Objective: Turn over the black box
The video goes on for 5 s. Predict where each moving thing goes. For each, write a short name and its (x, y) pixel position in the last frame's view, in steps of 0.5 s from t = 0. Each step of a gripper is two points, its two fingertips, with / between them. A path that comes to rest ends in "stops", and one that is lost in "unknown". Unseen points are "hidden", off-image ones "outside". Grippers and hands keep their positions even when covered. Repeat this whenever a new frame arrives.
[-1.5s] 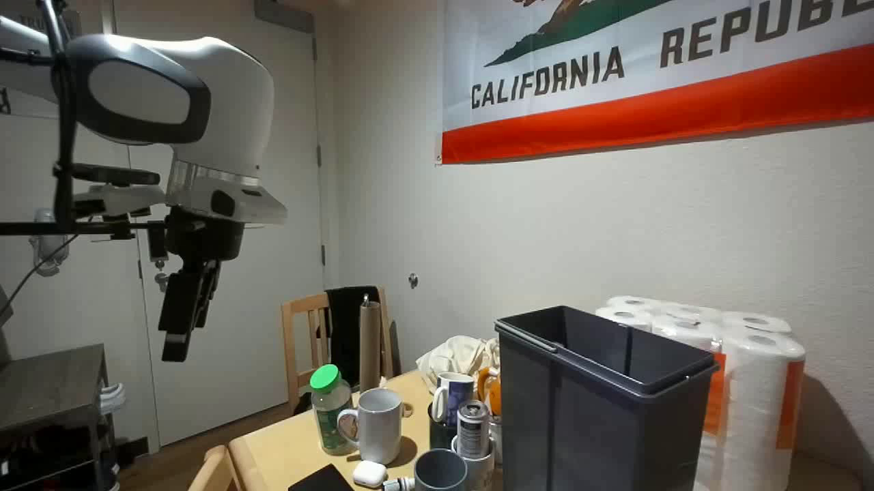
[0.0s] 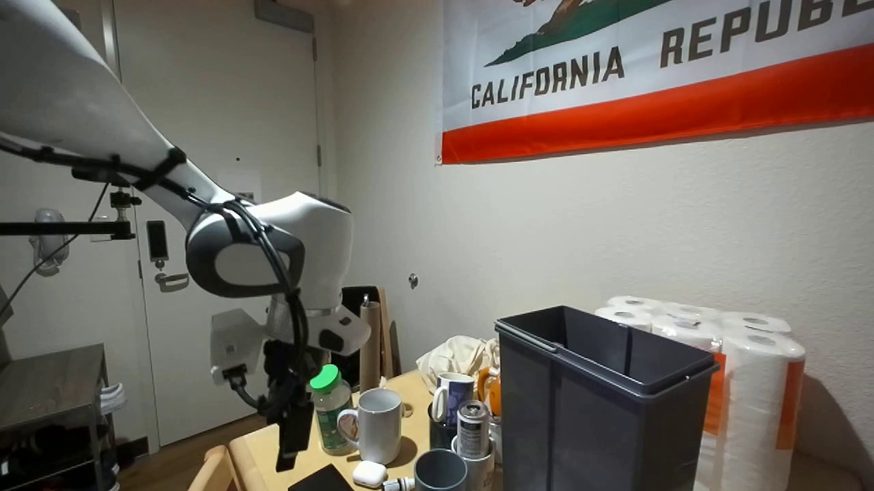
black box: (324, 483) (324, 483) (324, 483) (324, 483) (324, 483) (321, 483) (318, 481) (312, 477) (309, 472) (305, 467) (304, 465)
gripper: (286, 464)/(275, 422) outside/(294, 472) outside/(307, 488) outside/(320, 489) outside/(316, 473) outside/(305, 458) (326, 490)/(304, 446) (332, 446)/(308, 408) (310, 432)/(286, 396) (287, 440)/(265, 402) (312, 425)/(285, 391)

